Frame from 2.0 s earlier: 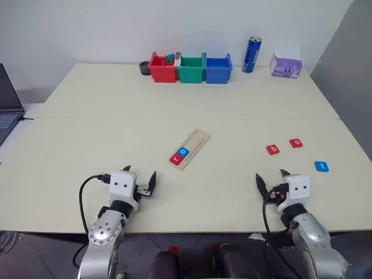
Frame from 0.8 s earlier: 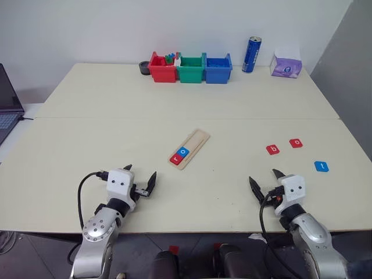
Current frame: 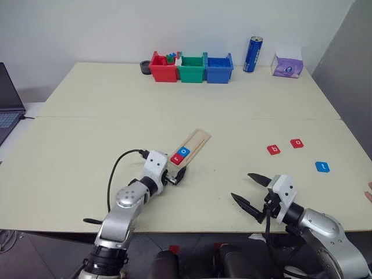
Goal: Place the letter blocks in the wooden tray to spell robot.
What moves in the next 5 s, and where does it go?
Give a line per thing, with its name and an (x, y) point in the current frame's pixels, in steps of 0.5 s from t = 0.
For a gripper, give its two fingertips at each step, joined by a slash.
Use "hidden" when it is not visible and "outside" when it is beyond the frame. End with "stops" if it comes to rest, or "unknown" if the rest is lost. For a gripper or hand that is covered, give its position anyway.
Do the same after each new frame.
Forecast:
wooden tray: (189, 149) (189, 149) (191, 150) (192, 150) (192, 149) (190, 151) (205, 177) (217, 181) stops
red letter r block: (177, 159) (177, 159) (177, 159) (178, 159) (180, 159) (177, 159) (185, 180) (195, 178) stops
blue letter o block: (183, 152) (183, 152) (184, 152) (185, 152) (186, 152) (184, 152) (196, 177) (208, 178) stops
left gripper: (164, 156)/(186, 166) (169, 153)/(189, 162) (171, 153)/(190, 162) (172, 154)/(191, 163) (175, 155)/(191, 163) (173, 155)/(188, 165) (185, 170)/(191, 192) (198, 169)/(198, 192) (196, 167)/(196, 192) (193, 166)/(194, 190) (190, 162)/(194, 186)
right gripper: (231, 193)/(247, 174) (230, 196)/(244, 173) (228, 192)/(241, 168) (226, 188)/(238, 163) (224, 183)/(236, 158) (223, 183)/(236, 156) (237, 196)/(250, 169) (238, 210)/(250, 180) (237, 207)/(249, 178) (237, 205)/(249, 176) (243, 192)/(258, 167)

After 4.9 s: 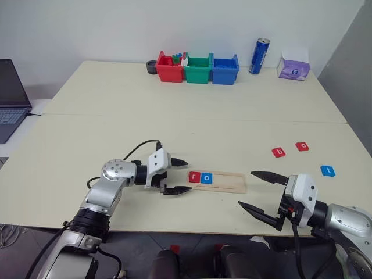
red letter b block: (277, 152) (277, 152) (279, 152) (279, 151) (279, 151) (273, 165) (263, 182) (264, 184) (263, 184) (264, 184) (261, 181)
left gripper: (189, 164)/(192, 188) (194, 155)/(200, 181) (196, 153)/(201, 181) (203, 152)/(207, 179) (209, 151)/(213, 177) (210, 161)/(211, 189) (213, 171)/(212, 201) (213, 169)/(213, 199) (212, 169)/(212, 200) (206, 169)/(208, 199) (193, 165)/(196, 194)
right gripper: (238, 201)/(251, 173) (266, 156)/(289, 145) (270, 152)/(291, 146) (271, 150)/(288, 146) (271, 149)/(285, 146) (265, 164)/(280, 160) (256, 181)/(270, 177) (253, 165)/(277, 157) (258, 188)/(271, 170) (259, 191)/(266, 173) (257, 187)/(261, 176)

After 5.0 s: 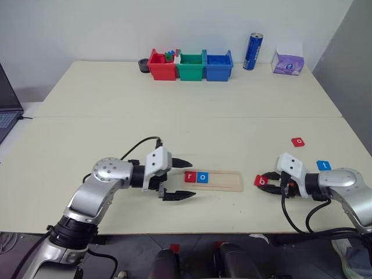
red letter b block: (261, 181) (223, 170) (216, 176) stops
left gripper: (193, 165)/(196, 194) (174, 160)/(178, 185) (184, 166)/(186, 194) (184, 165)/(187, 192) (185, 163)/(187, 190) (185, 162)/(188, 189) (185, 162)/(188, 189) (184, 162)/(187, 189) (184, 162)/(187, 188) (184, 161)/(188, 188) (198, 152)/(201, 180)
right gripper: (257, 187)/(261, 176) (220, 177)/(222, 164) (213, 181)/(214, 169) (213, 182)/(215, 165) (213, 182)/(216, 161) (215, 180)/(218, 155) (223, 175)/(224, 169) (224, 175)/(225, 172) (220, 175)/(220, 173) (230, 163)/(231, 161) (262, 151)/(278, 142)

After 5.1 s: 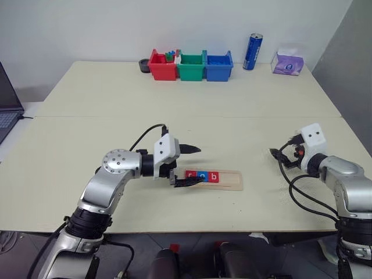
red letter o block: hidden (299, 142) (299, 142) (305, 146) (285, 161) (265, 174) (260, 177) (260, 177) (262, 178) (258, 179) (237, 176)
left gripper: (202, 150)/(205, 178) (227, 134)/(237, 162) (220, 134)/(228, 160) (212, 142)/(219, 169) (210, 150)/(213, 179) (210, 156)/(211, 187) (209, 158)/(210, 188) (209, 158)/(210, 189) (209, 159)/(210, 189) (200, 160)/(202, 190) (189, 158)/(191, 186)
right gripper: (269, 148)/(289, 138) (288, 137)/(309, 133) (287, 140)/(307, 136) (296, 144)/(311, 141) (275, 156)/(293, 153) (253, 166)/(275, 164) (249, 158)/(273, 153) (252, 188)/(260, 166) (254, 190)/(257, 167) (252, 184)/(255, 172) (231, 181)/(233, 169)

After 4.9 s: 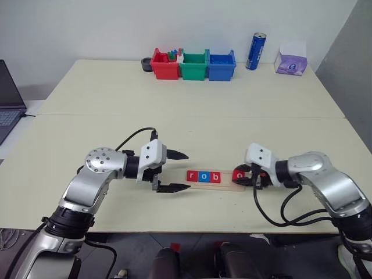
red letter o block: (238, 176) (231, 177) (228, 178) (227, 178) (227, 178) (227, 178) (225, 178) (220, 178) stops
left gripper: (189, 158)/(191, 186) (191, 159)/(192, 187) (193, 158)/(194, 187) (193, 158)/(195, 187) (193, 158)/(195, 187) (193, 158)/(195, 188) (189, 159)/(191, 188) (187, 160)/(190, 188) (192, 159)/(194, 187) (214, 155)/(217, 186) (224, 154)/(226, 185)
right gripper: (232, 181)/(235, 169) (225, 183)/(227, 170) (222, 184)/(225, 168) (219, 185)/(223, 160) (227, 180)/(229, 168) (233, 176)/(234, 173) (231, 177)/(231, 175) (225, 178)/(226, 176) (243, 165)/(244, 162) (294, 162)/(312, 156) (310, 161)/(331, 158)

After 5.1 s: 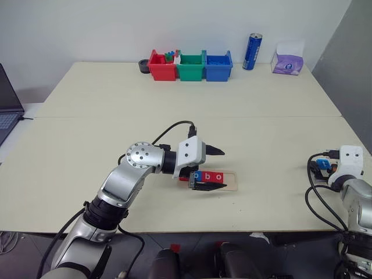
blue letter t block: (323, 164) (327, 165) (289, 173) (266, 178) (267, 180) (267, 180) (267, 180) (257, 178) (233, 177) stops
left gripper: (225, 153)/(227, 185) (224, 153)/(226, 184) (200, 157)/(203, 185) (199, 162)/(201, 191) (200, 161)/(202, 191) (201, 161)/(203, 191) (199, 161)/(201, 190) (193, 162)/(195, 190) (191, 159)/(194, 187) stops
right gripper: (311, 161)/(332, 158) (315, 161)/(331, 160) (279, 170)/(295, 168) (259, 176)/(273, 174) (251, 164)/(276, 166) (263, 188)/(276, 167) (261, 189)/(267, 169) (253, 184)/(256, 172) (229, 183)/(231, 171) stops

